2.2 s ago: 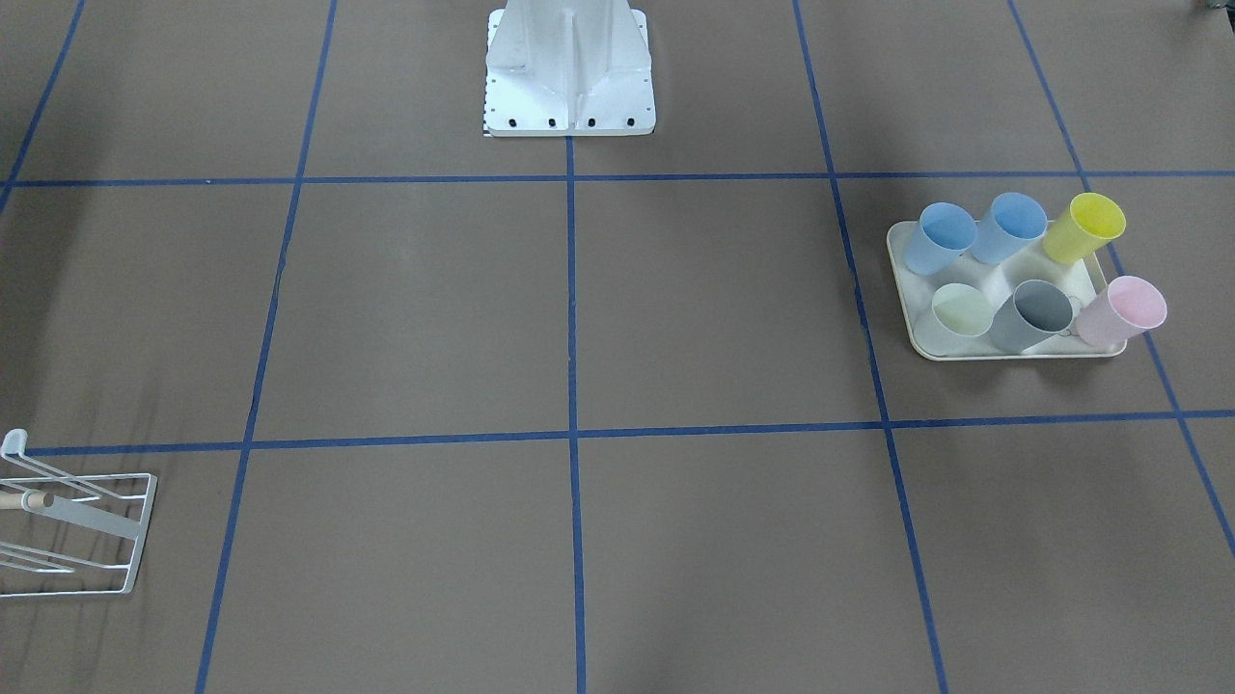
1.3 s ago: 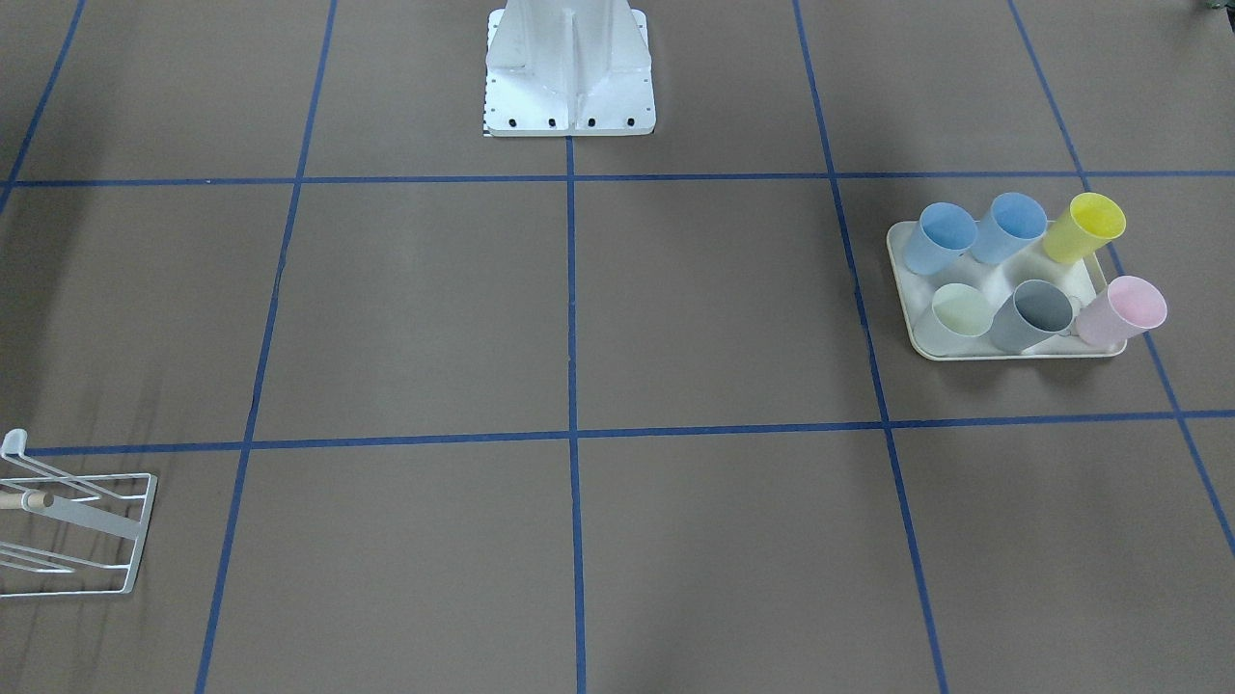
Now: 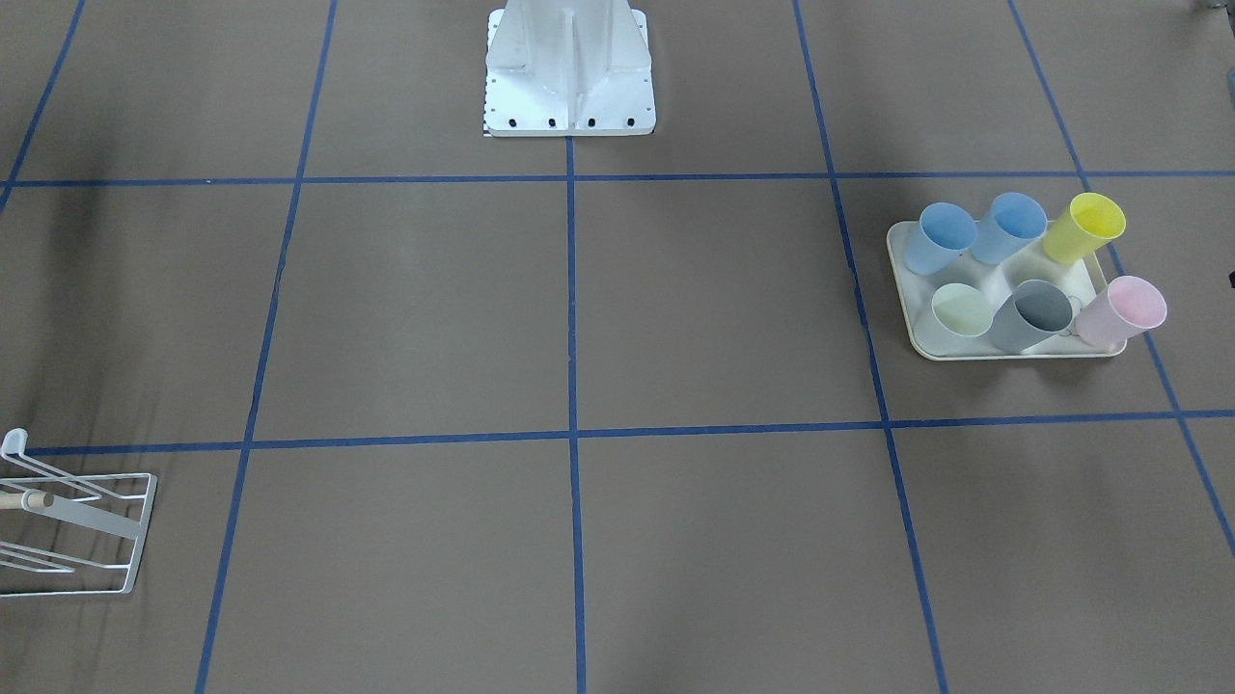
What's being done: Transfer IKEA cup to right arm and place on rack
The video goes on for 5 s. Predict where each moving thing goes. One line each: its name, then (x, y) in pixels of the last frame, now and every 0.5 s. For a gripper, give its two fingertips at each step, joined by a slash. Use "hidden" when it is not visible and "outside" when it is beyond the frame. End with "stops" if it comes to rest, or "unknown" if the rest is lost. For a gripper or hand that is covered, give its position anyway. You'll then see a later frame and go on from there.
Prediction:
pink cup: (1121, 312) (1121, 312) (1121, 312) (1123, 313) (1141, 316) (1159, 319) (1150, 283) (1135, 239) (1042, 194) (929, 152) (802, 146)
robot's left gripper: outside/(1233, 286) outside/(1164, 301) (1200, 321)/(1143, 307) (1173, 321)/(1136, 311) (1150, 317)/(1149, 316) (1182, 320)/(1181, 319) outside (1196, 238)/(1194, 238) (1083, 166)/(1083, 166) (943, 138)/(943, 138) (813, 138)/(812, 138)
robot's right gripper: outside (61, 235)/outside (79, 229)/outside (79, 229)/outside (80, 229)/outside (93, 242)/(3, 270) (194, 255)/(105, 301) (314, 260)/(231, 318) (442, 266)/(376, 327) (519, 227)/(469, 284) (564, 176)/(520, 231)

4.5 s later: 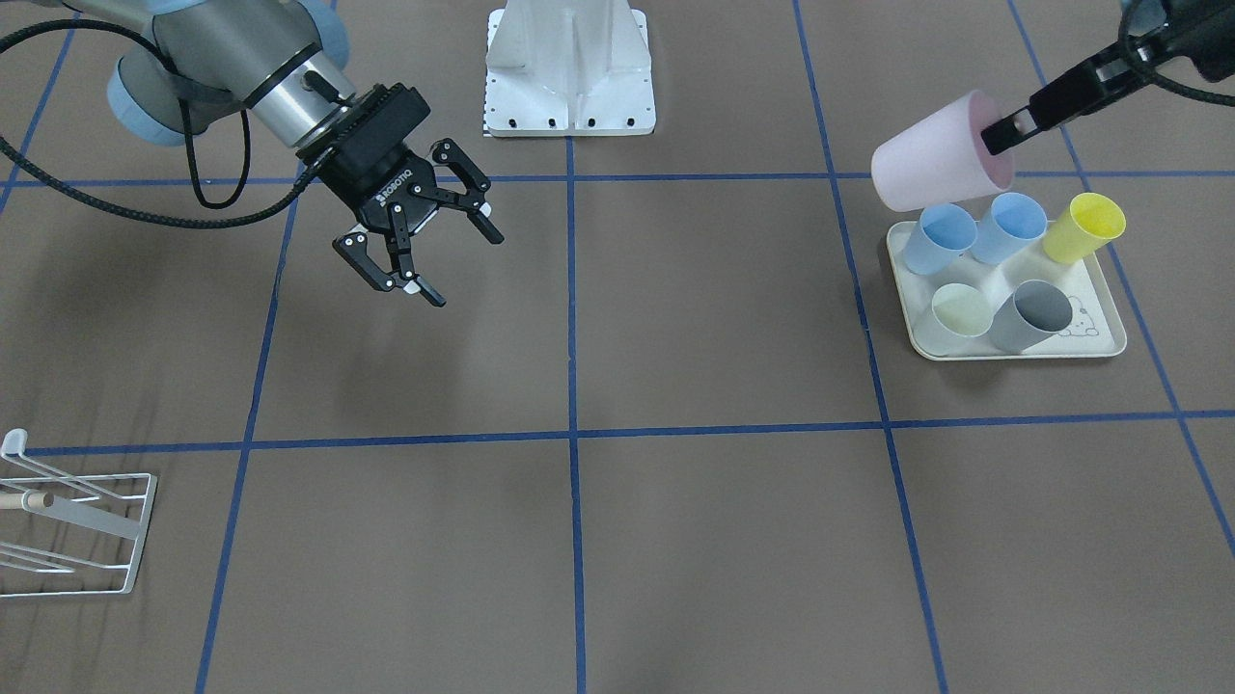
pink cup: (942, 152) (815, 146) (688, 140) (602, 139) (572, 145) (562, 149) (561, 152) (560, 156) stops
robot's left gripper: (954, 139)/(953, 139) (826, 140)/(825, 140) (724, 132)/(723, 132) (623, 130)/(622, 130) (603, 133)/(601, 133) (603, 138)/(601, 138) (601, 141)/(599, 141) (598, 145)/(596, 145) (595, 154)/(593, 154) (596, 152)/(585, 154) (627, 143)/(574, 149)
robot's right gripper: (513, 232)/(462, 290) (561, 181)/(517, 236) (568, 171)/(526, 226) (567, 167)/(524, 221) (567, 165)/(524, 218) (567, 165)/(526, 214) (567, 166)/(526, 211) (568, 164)/(528, 209) (567, 164)/(527, 210) (563, 173)/(530, 211) (563, 175)/(530, 211)

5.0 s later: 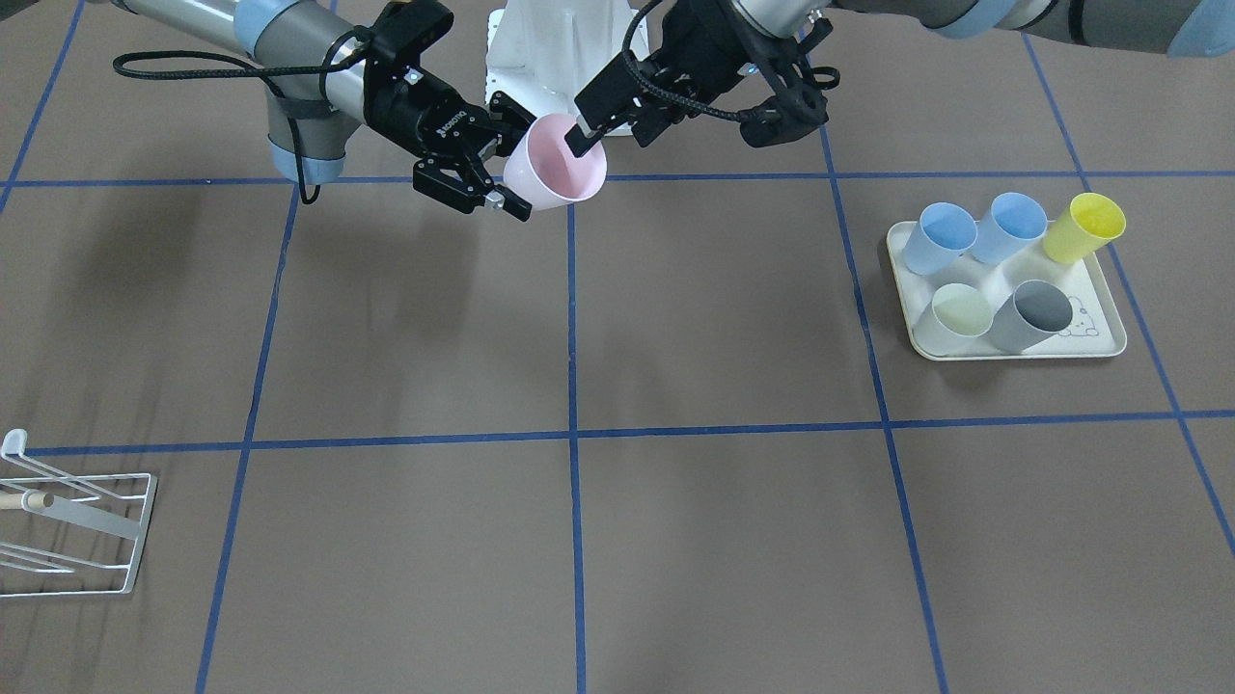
pink cup: (554, 162) (475, 225) (359, 288) (170, 345) hidden hidden hidden hidden hidden hidden hidden
robot's left gripper: (629, 142)/(574, 149) (705, 185)/(645, 192) (909, 274)/(841, 277) (1168, 298)/(1087, 289) (1221, 292)/(1136, 280) (1216, 285)/(1133, 274) stops
robot's right gripper: (562, 175)/(530, 211) (525, 216)/(485, 249) (385, 276)/(331, 304) (137, 326)/(72, 361) outside outside outside outside outside outside outside

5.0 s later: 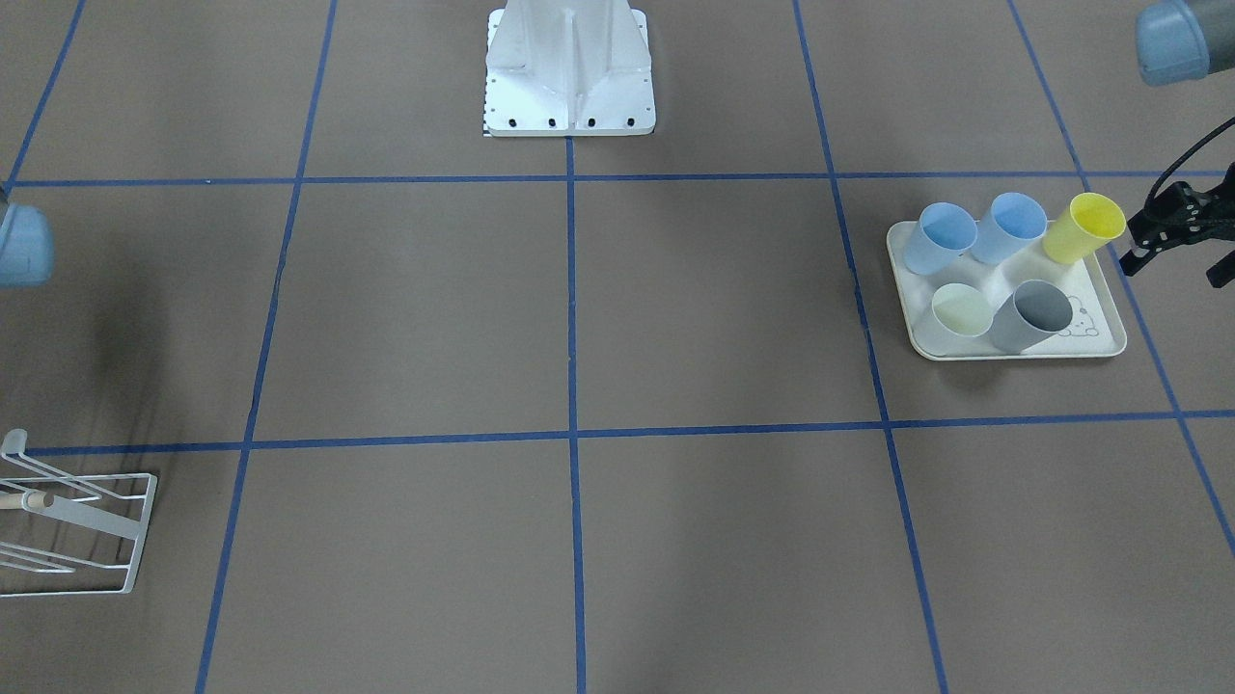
grey cup: (1030, 316) (1030, 316) (1030, 316) (1030, 316) (1030, 316) (1030, 316) (1030, 316) (1030, 316) (1030, 316) (1035, 304) (1070, 299)
robot's left gripper: (1208, 283)/(1127, 271) (1207, 283)/(1126, 271) (1206, 283)/(1126, 270) (1204, 273)/(1121, 256) (1198, 272)/(1113, 256) (1158, 288)/(1079, 275) (1135, 317)/(1063, 303) (1103, 323)/(1042, 308) (1070, 312)/(1036, 302) (1047, 307)/(1046, 307) (1101, 307)/(1099, 306)
robot's right gripper: outside outside outside outside (17, 393)/outside (266, 298)/(180, 357) (343, 267)/(264, 324) (349, 263)/(270, 319) (349, 263)/(271, 319) (349, 263)/(271, 320) (368, 262)/(294, 319)

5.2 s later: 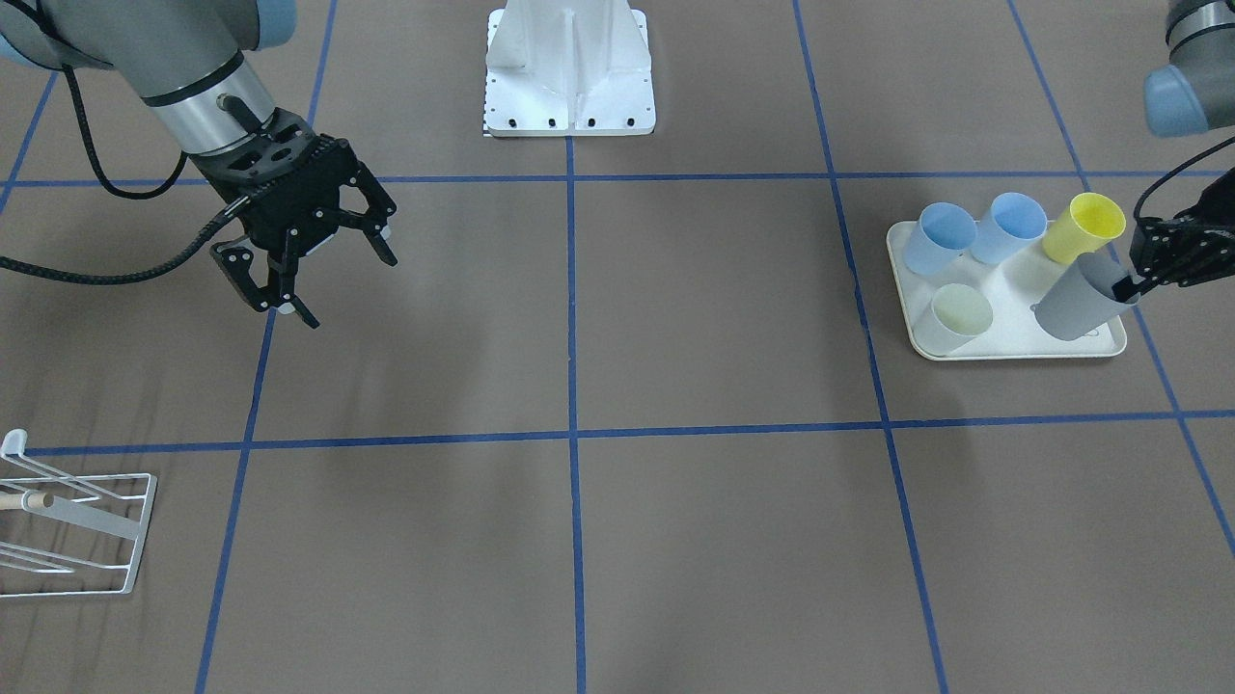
grey cup: (1083, 297) (1041, 245) (965, 200) (799, 170) (633, 139) (615, 145) (602, 151) (594, 154) (577, 183) (557, 218) (488, 263)
robot's left gripper: (1117, 297)/(1115, 297) (1073, 224)/(1072, 224) (910, 163)/(909, 163) (733, 133)/(732, 133) (661, 131)/(659, 131) (640, 136)/(639, 136) (631, 143)/(630, 143) (622, 147)/(621, 147) (625, 138)/(609, 138) (678, 147)/(627, 142) (755, 199)/(707, 198)
robot's right gripper: (386, 265)/(315, 321) (457, 251)/(398, 308) (538, 220)/(490, 277) (584, 173)/(541, 228) (590, 155)/(550, 208) (595, 148)/(556, 200) (596, 147)/(557, 197) (596, 147)/(558, 195) (590, 166)/(561, 203) (569, 205)/(538, 240) (514, 256)/(475, 289)

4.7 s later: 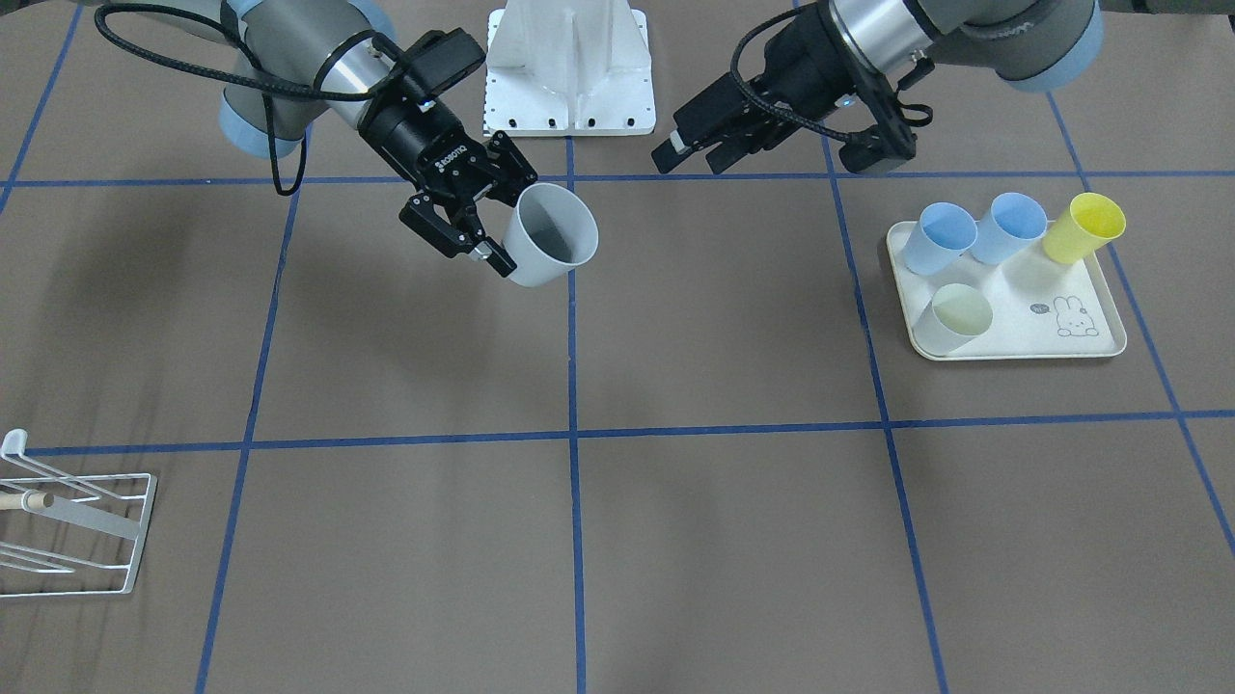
grey cup: (548, 235) (433, 288) (293, 342) (116, 391) hidden hidden hidden hidden hidden hidden hidden
robot's left gripper: (708, 168)/(659, 165) (810, 226)/(763, 225) (941, 271)/(891, 266) (1082, 302)/(1019, 291) (1099, 300)/(1033, 289) stops
robot's right gripper: (549, 233)/(515, 267) (461, 272)/(415, 302) (306, 327)/(248, 354) (83, 376)/(30, 410) outside outside outside outside outside outside outside

